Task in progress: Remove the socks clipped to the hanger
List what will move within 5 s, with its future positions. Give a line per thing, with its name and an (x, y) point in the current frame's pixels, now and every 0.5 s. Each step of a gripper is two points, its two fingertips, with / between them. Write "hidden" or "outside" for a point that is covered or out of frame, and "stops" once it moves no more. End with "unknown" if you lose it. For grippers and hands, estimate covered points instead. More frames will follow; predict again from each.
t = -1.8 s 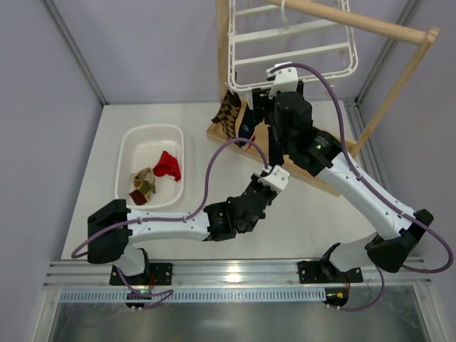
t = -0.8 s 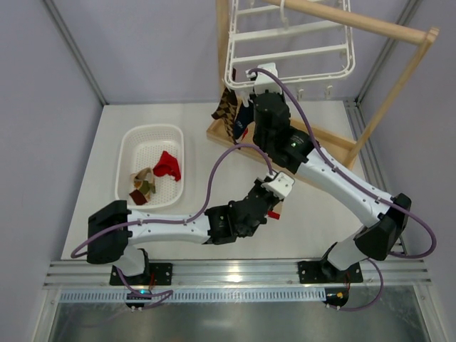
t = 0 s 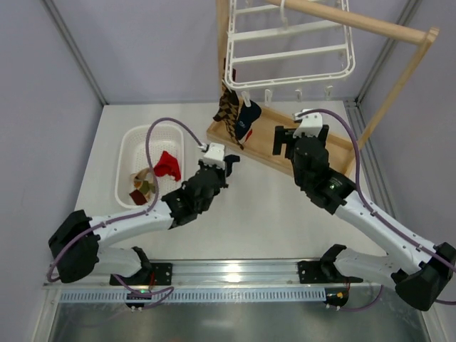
navy Santa sock: (229, 165) (183, 148) (162, 152) (158, 162) stops
navy Santa sock: (247, 123) (244, 126) (240, 125) (243, 125) (241, 123) (242, 124) (239, 123) (242, 123) (247, 127) (244, 132) (236, 136)
robot's left gripper: (225, 162)/(225, 162) (173, 139)/(173, 139) (153, 146)/(153, 146) (139, 160)/(160, 148) (142, 163)/(162, 152) (195, 151)/(219, 154) (221, 144)/(244, 149) (232, 140)/(244, 142) (242, 142)/(242, 142) (247, 158)/(247, 158) (236, 161)/(236, 161)
robot's right gripper: (281, 133)/(309, 132) (286, 174)/(309, 177) (282, 174)/(304, 177) (280, 174)/(301, 177) (279, 174)/(299, 177) (275, 174)/(295, 176) (274, 173)/(294, 175) (274, 174)/(294, 176) (274, 175)/(293, 176) (279, 159)/(300, 156) (267, 125)/(286, 112)

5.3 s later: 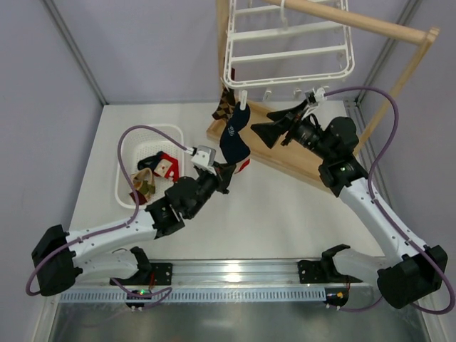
navy Santa sock: (236, 138) (241, 144) (246, 148) (248, 149) stops
brown argyle sock: (226, 110) (228, 115) (229, 119) (230, 120) (231, 120) (232, 121) stops
robot's left gripper: (235, 164)/(235, 164) (238, 171)/(238, 171) (243, 175)/(243, 175) (246, 176)/(246, 176) stops
robot's right gripper: (252, 125)/(267, 115) (239, 120)/(252, 109) (238, 108)/(264, 102) (240, 104)/(268, 101) (258, 96)/(262, 96) (249, 96)/(267, 96) (249, 94)/(267, 93) (243, 95)/(273, 93) (249, 89)/(283, 86) (250, 103)/(279, 100) (246, 107)/(272, 103)

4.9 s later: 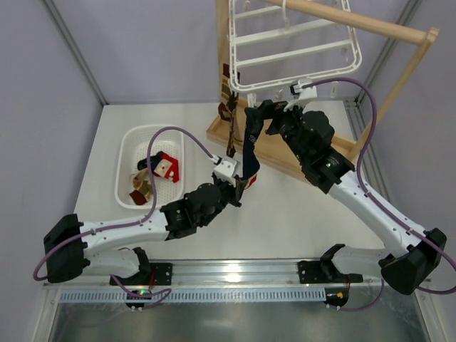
navy Santa sock: (251, 148) (250, 148) (250, 147) (246, 155) (249, 193) (219, 172) (175, 152) (166, 146) (161, 144) stops
brown argyle sock: (231, 124) (234, 123) (230, 122) (232, 121) (229, 124) (221, 109) (218, 106) (220, 99) (216, 104) (221, 103) (218, 108)
beige striped sock: (227, 98) (229, 99) (228, 100) (230, 100) (227, 97) (230, 91) (226, 88) (230, 86) (227, 95) (230, 89) (227, 94)
robot's left gripper: (247, 179)/(247, 179) (246, 179)/(247, 179) (246, 179)/(246, 179) (247, 180)/(247, 180) (246, 180)/(246, 180) (218, 168)/(218, 168) (162, 142)/(162, 142) (143, 140)/(143, 140) (163, 147)/(163, 147) (145, 159)/(166, 148) (151, 156)/(173, 147)
robot's right gripper: (246, 109)/(272, 105) (238, 105)/(262, 101) (239, 95)/(255, 92) (242, 93)/(246, 92) (238, 97)/(257, 94) (261, 142)/(281, 141) (281, 173)/(299, 176) (283, 173)/(301, 176) (281, 173)/(298, 176) stops

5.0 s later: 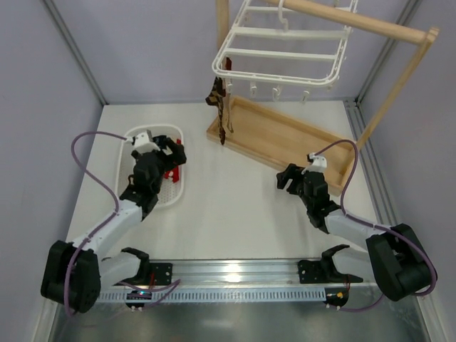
brown argyle sock: (218, 108) (223, 114) (222, 115) (223, 116) (223, 119) (223, 121) (220, 129) (232, 141) (240, 147) (243, 153) (243, 153)
beige striped sock: (227, 95) (231, 94) (227, 96) (229, 98) (230, 97) (230, 96) (231, 100) (227, 102) (233, 103) stops
white clip hanger: (285, 35) (284, 34) (284, 33) (284, 33) (284, 33) (284, 34) (285, 34) (293, 36) (296, 37) stops
robot's left gripper: (159, 153)/(181, 145) (204, 133)/(225, 130) (221, 125)/(233, 124) (229, 126)/(229, 126) (224, 128)/(226, 128) (227, 130)/(227, 130) (226, 142)/(227, 142) (238, 158)/(239, 158) (245, 167)/(245, 167) (248, 171)/(249, 171) (248, 171)/(249, 171)
robot's right gripper: (278, 174)/(295, 177) (275, 172)/(291, 175) (270, 175)/(285, 178) (270, 173)/(285, 175) (271, 172)/(286, 173) (271, 172)/(287, 174) (271, 170)/(287, 170) (263, 148)/(283, 144) (241, 124)/(264, 116) (237, 108)/(263, 101) (229, 108)/(253, 101)

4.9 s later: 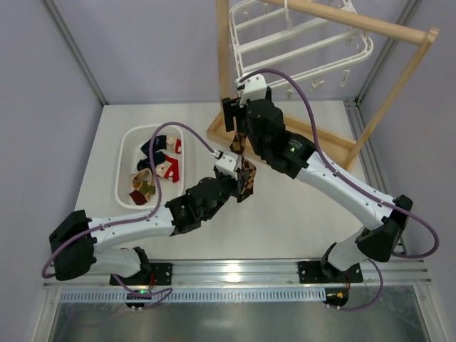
brown argyle sock: (243, 153) (244, 155) (248, 156) (249, 156) (250, 156) (250, 157) (251, 157) (251, 157) (250, 158) (250, 169) (241, 175)
robot's left gripper: (248, 171)/(249, 171) (249, 172)/(249, 172) (253, 176)/(253, 176) stops
robot's right gripper: (228, 110)/(252, 103) (232, 101)/(257, 96) (247, 99)/(249, 98) (239, 102)/(263, 99) (249, 96)/(256, 96) (239, 99)/(266, 97) (252, 111)/(280, 108) (234, 113)/(261, 108) (233, 100)/(260, 98) (249, 97)/(252, 97) (241, 98)/(267, 98)

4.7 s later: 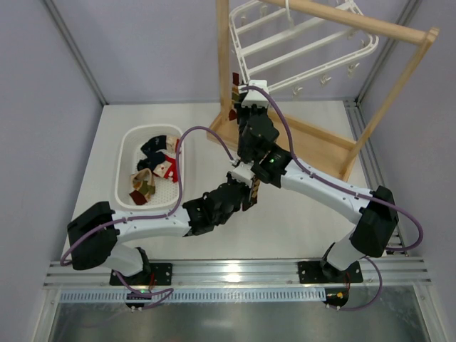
brown argyle sock: (249, 175) (233, 176) (205, 164) (154, 141) (145, 164) (148, 178) (150, 182) stops
beige striped sock: (236, 105) (224, 93) (222, 85) (235, 84) (233, 83) (224, 88) (225, 90) (226, 92) (225, 95) (225, 96) (228, 101)
white clip hanger: (299, 38) (287, 38) (282, 39) (284, 40) (282, 40) (281, 39) (281, 37) (281, 36) (281, 35) (281, 35) (285, 34)
robot's left gripper: (255, 179)/(255, 179) (250, 176)/(251, 176) (200, 152)/(201, 152) (144, 127)/(144, 127) (143, 148)/(143, 148) (134, 161)/(153, 146) (141, 166)/(162, 152) (150, 170)/(174, 159) (192, 132)/(215, 128) (218, 112)/(239, 110) (230, 116)/(230, 116)
robot's right gripper: (251, 95)/(256, 95) (247, 113)/(274, 113) (277, 160)/(300, 163) (286, 170)/(307, 175) (285, 171)/(306, 176) (284, 171)/(306, 176) (284, 171)/(305, 176) (284, 171)/(305, 176) (284, 171)/(304, 175) (279, 173)/(298, 176) (279, 171)/(298, 174)

